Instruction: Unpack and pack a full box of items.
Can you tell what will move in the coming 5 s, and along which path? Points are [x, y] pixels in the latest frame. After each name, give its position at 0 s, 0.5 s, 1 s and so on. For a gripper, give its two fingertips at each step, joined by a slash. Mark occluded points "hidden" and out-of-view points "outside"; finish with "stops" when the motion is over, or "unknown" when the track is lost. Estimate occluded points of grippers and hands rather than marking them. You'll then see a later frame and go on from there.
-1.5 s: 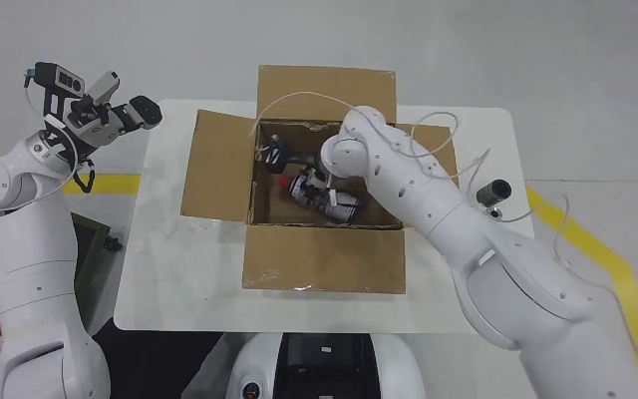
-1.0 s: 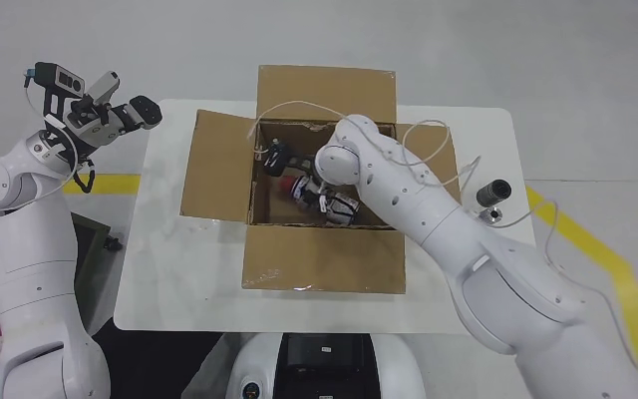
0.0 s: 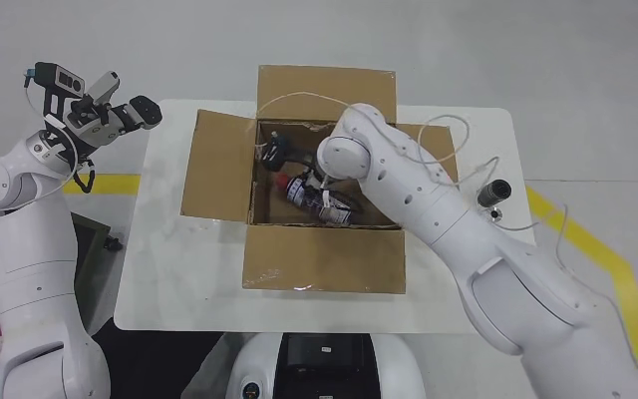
spray can with red cap: [315, 199] [315, 200] [314, 200] [313, 197] [315, 183] [312, 165] [313, 134] [375, 141] [437, 149] [463, 156] [473, 160]
robot's right gripper: [303, 197]/[309, 185] [297, 220]/[327, 177] [294, 221]/[324, 188] [301, 208]/[319, 189] [306, 196]/[321, 172] [303, 182]/[318, 153] [308, 163]/[326, 131] [353, 159]/[378, 123] [412, 165]/[445, 132] [442, 177]/[478, 145] [442, 177]/[478, 145]

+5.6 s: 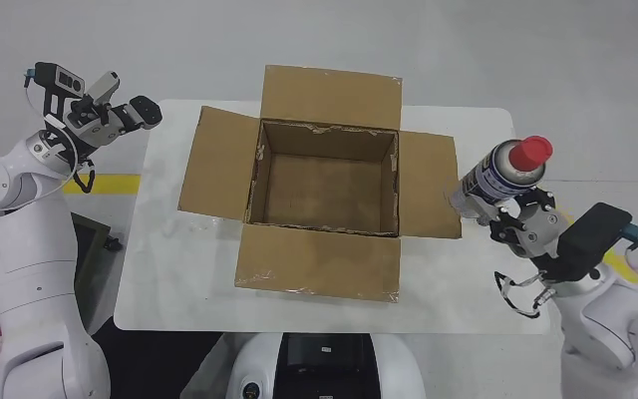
spray can with red cap: [498, 177] [524, 222] [509, 239] [510, 241] [513, 239] [507, 239] [507, 244] stops
robot's right gripper: [467, 192]/[503, 162] [494, 230]/[529, 208] [486, 243]/[518, 228] [491, 241]/[521, 234] [496, 237]/[525, 232] [486, 239]/[519, 233] [480, 255]/[538, 242] [489, 272]/[548, 258] [480, 256]/[534, 245] [478, 250]/[532, 238] [491, 243]/[517, 237]

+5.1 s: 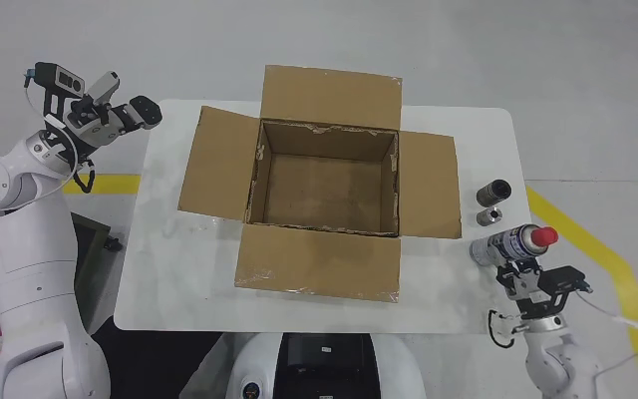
spray can with red cap: [511, 245] [535, 249] [562, 228] [502, 207] [418, 205] [364, 198] [345, 191] [333, 193] [329, 196] stops
robot's right gripper: [491, 244]/[517, 238] [509, 249]/[538, 240] [533, 230]/[569, 215] [464, 217]/[501, 187] [383, 223]/[412, 187] [345, 216]/[368, 181] [336, 211]/[355, 179] [327, 216]/[342, 182] [327, 216]/[343, 182] [328, 212]/[342, 179] [326, 213]/[335, 182]

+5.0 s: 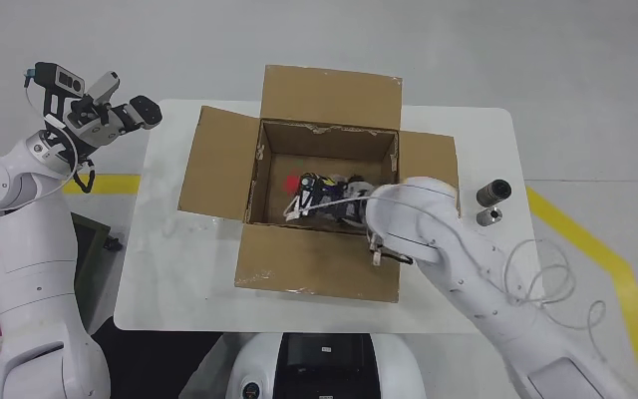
spray can with red cap: [325, 195] [321, 202] [320, 208] [319, 213] [318, 218] stops
robot's right gripper: [326, 213]/[335, 182] [321, 218]/[328, 189] [321, 219]/[326, 190] [316, 230]/[329, 172] [313, 206]/[345, 145] [341, 192]/[389, 136] [390, 201]/[447, 149] [444, 203]/[504, 167] [479, 209]/[537, 189] [476, 219]/[528, 202] [468, 222]/[514, 205]

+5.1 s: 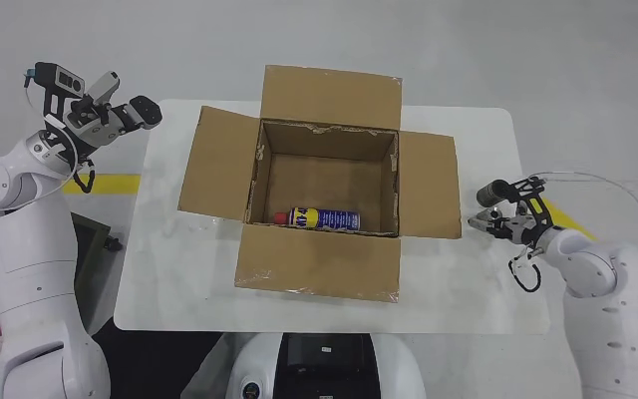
small silver socket: [489, 216] [488, 216] [489, 215] [498, 213] [507, 199] [488, 183] [426, 175] [380, 174] [364, 174] [349, 173] [340, 176]
robot's right gripper: [467, 222]/[513, 205] [465, 223]/[504, 208] [474, 217]/[489, 211] [482, 215]/[497, 209] [495, 204]/[513, 196] [477, 183]/[497, 171] [408, 181]/[423, 161] [357, 187]/[368, 165] [332, 190]/[341, 170] [326, 184]/[335, 167] [331, 188]/[340, 173]

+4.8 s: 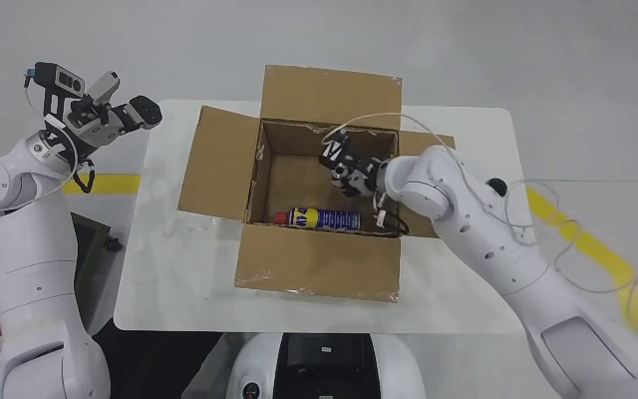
small silver socket: [340, 173] [340, 179] [340, 183] stops
robot's right gripper: [329, 183]/[339, 168] [330, 191]/[340, 177] [329, 192]/[340, 179] [324, 192]/[337, 175] [316, 191]/[331, 167] [360, 177]/[386, 147] [445, 165]/[481, 142] [481, 178]/[518, 166] [480, 189]/[521, 178] [468, 187]/[515, 171] [472, 184]/[525, 168]

